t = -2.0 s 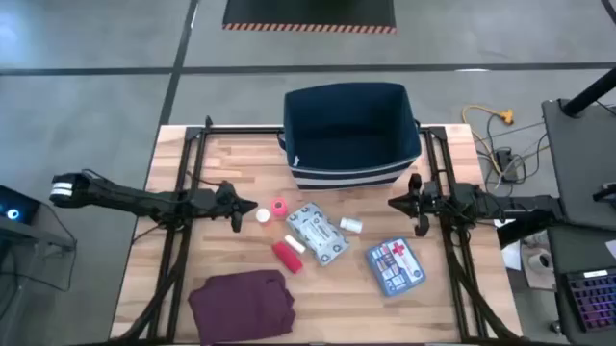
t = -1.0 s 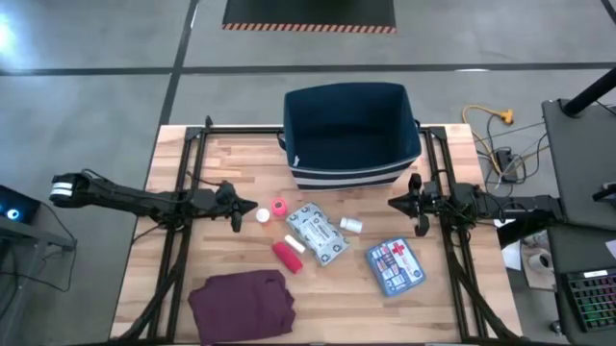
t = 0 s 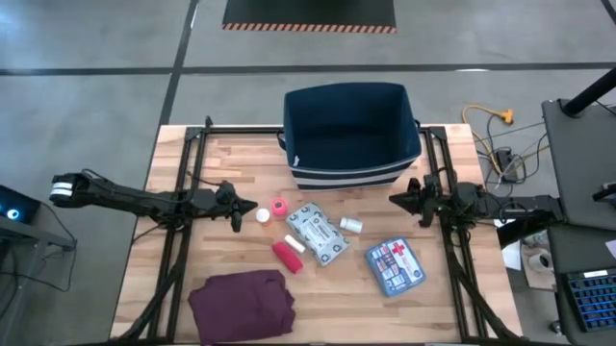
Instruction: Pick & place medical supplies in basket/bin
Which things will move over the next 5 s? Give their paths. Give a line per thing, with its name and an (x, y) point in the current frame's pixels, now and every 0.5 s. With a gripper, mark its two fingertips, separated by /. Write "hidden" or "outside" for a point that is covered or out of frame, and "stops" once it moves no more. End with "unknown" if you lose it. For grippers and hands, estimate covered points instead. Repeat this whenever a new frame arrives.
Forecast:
small white pill bottle: (351, 225) (351, 225) (351, 225) (351, 225) (351, 225) (351, 225) hidden hidden hidden hidden (362, 141)
robot's left gripper: (257, 205)/(257, 205) (258, 201)/(258, 201) (260, 192)/(260, 192) (262, 194)/(262, 194) (257, 203)/(259, 209) (252, 210)/(254, 216) (247, 215)/(249, 221) stops
robot's right gripper: (389, 198)/(389, 197) (399, 172)/(399, 173) (387, 163)/(387, 162) (371, 176)/(371, 175) (356, 217)/(358, 212) (363, 243)/(367, 230) (351, 240)/(354, 222) (349, 234)/(354, 219) (349, 235)/(352, 221) (347, 222)/(351, 214) (353, 145)/(362, 140)

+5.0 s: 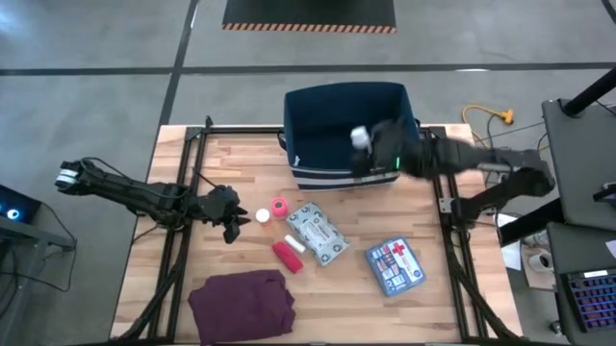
small white pill bottle: (362, 141) hidden hidden hidden (359, 158) stops
blue first aid kit: (396, 266) (396, 266) (396, 266) (396, 266) (396, 266) (396, 266) (396, 266) (394, 267) (385, 269) (377, 272) (370, 272)
robot's left gripper: (248, 214)/(250, 220) (249, 214)/(251, 220) (250, 212)/(253, 218) (254, 215)/(256, 221) (286, 226)/(286, 232) (346, 259)/(347, 262) (365, 277)/(365, 277) (360, 279)/(360, 279) (357, 275)/(357, 275) (350, 278)/(350, 278) (346, 273)/(346, 273)
robot's right gripper: (353, 145)/(362, 140) (354, 134)/(367, 126) (376, 155)/(390, 142) (411, 236)/(426, 227) (429, 248)/(434, 246) (430, 250)/(430, 250) (428, 255)/(428, 255) (422, 263)/(422, 263) (402, 268)/(402, 268) (394, 272)/(395, 271) (391, 271)/(392, 271)

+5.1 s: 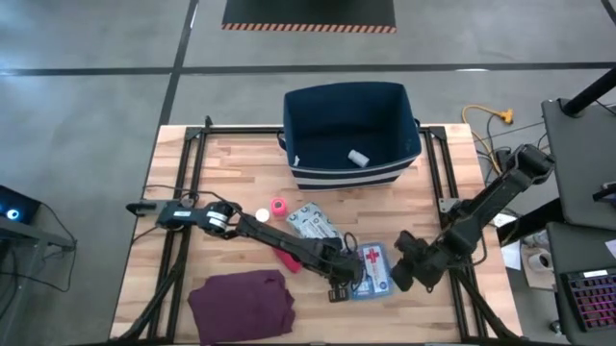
blue first aid kit: (369, 271) (368, 266) (395, 263) (395, 264) (395, 264) (394, 264) (392, 259) (385, 251) stops
robot's left gripper: (346, 272)/(346, 272) (353, 261)/(353, 261) (353, 259)/(353, 259) (362, 263)/(362, 263) (371, 262)/(371, 262) (375, 264)/(375, 264) (370, 262)/(370, 262) (373, 259)/(373, 259) (373, 260)/(373, 260) (375, 258)/(375, 258) (377, 254)/(377, 254)
robot's right gripper: (390, 270)/(390, 269) (376, 262)/(376, 262) (374, 258)/(374, 258) (434, 270)/(440, 266) (429, 278)/(435, 275) (421, 277)/(427, 274) (414, 268)/(419, 264) (397, 258)/(402, 254) (397, 256)/(402, 252) (400, 255)/(408, 248) (389, 258)/(395, 254)

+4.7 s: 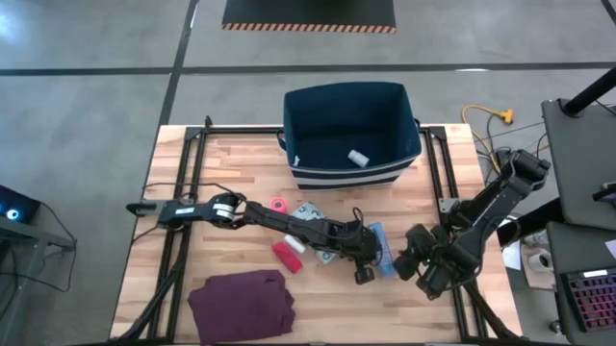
robot's right gripper: (400, 251)/(408, 245) (387, 258)/(391, 255) (385, 259)/(389, 256) (392, 258)/(400, 250) (396, 263)/(403, 254) (408, 252)/(411, 238) (411, 252)/(416, 240) (391, 259)/(400, 255) (394, 249)/(403, 245) (392, 251)/(401, 249) (393, 249)/(410, 246)

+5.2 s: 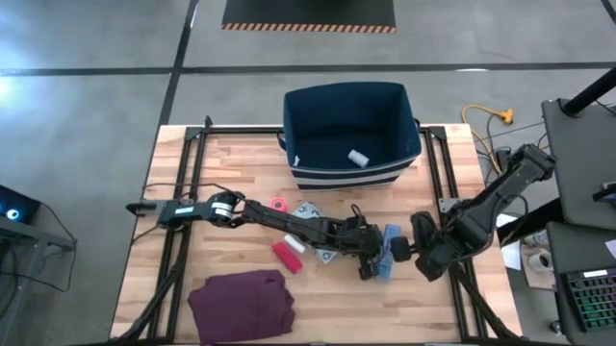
blue first aid kit: (387, 252) (393, 255) (400, 258) (396, 260) (394, 243) (385, 178) (365, 135) (349, 115) (340, 132) (330, 148) (324, 159)
robot's left gripper: (380, 251)/(380, 251) (385, 251)/(385, 251) (389, 252)/(389, 252) (385, 255)/(385, 255) (378, 252)/(378, 252) (310, 213)/(310, 213) (276, 207)/(276, 207) stops
robot's right gripper: (391, 250)/(412, 247) (389, 246)/(410, 245) (393, 247)/(415, 248) (396, 254)/(405, 255) (395, 245)/(403, 244) (394, 160)/(401, 157) (368, 104)/(375, 104) (334, 106)/(341, 107) (332, 112)/(344, 113) (347, 109)/(363, 106) (362, 172)/(370, 163)

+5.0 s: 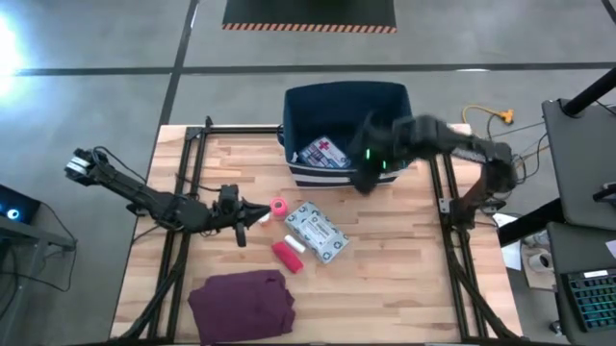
grey patterned wipes pack: (318, 234) (318, 234) (318, 234) (317, 233) (315, 233) (314, 233) (317, 233) (315, 233) (321, 232) (320, 233) (345, 156)
robot's left gripper: (271, 208)/(271, 208) (284, 230)/(284, 230) (297, 234)/(297, 234) (306, 236)/(306, 236) (303, 235)/(303, 235) (305, 231)/(305, 231) (306, 231)/(306, 231) (308, 234)/(308, 234) (309, 227)/(309, 227) (286, 212)/(286, 212) (273, 209)/(273, 209)
robot's right gripper: (362, 172)/(370, 163) (354, 217)/(354, 217) (339, 222)/(339, 222) (333, 225)/(333, 225) (327, 222)/(328, 222) (322, 232)/(327, 229) (317, 233)/(325, 227) (313, 235)/(322, 229) (322, 232)/(330, 224) (320, 233)/(324, 229) (345, 164)/(349, 161)

